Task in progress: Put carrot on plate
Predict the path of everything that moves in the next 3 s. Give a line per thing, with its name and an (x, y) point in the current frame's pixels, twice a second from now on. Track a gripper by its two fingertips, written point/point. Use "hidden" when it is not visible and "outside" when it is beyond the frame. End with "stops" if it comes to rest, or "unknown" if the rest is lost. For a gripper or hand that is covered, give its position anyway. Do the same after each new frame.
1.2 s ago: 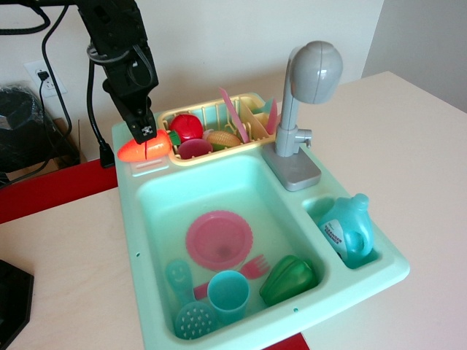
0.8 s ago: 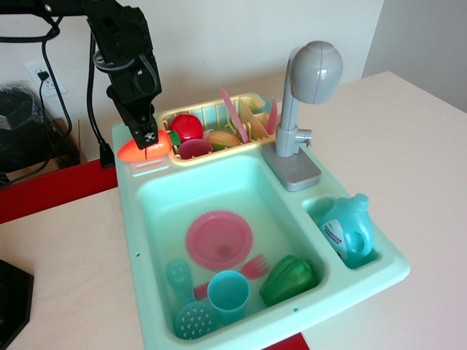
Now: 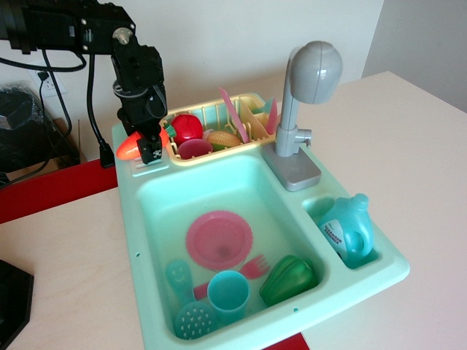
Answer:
orange toy carrot: (145, 144) (148, 148) (167, 153) (196, 182) (217, 227) (219, 230) (224, 229)
black robot gripper: (153, 161)/(146, 138) (156, 165)/(148, 143) (174, 173)/(166, 150) (208, 207)/(197, 182) (238, 257)/(225, 229) (233, 260)/(221, 231) (224, 245)/(212, 218)

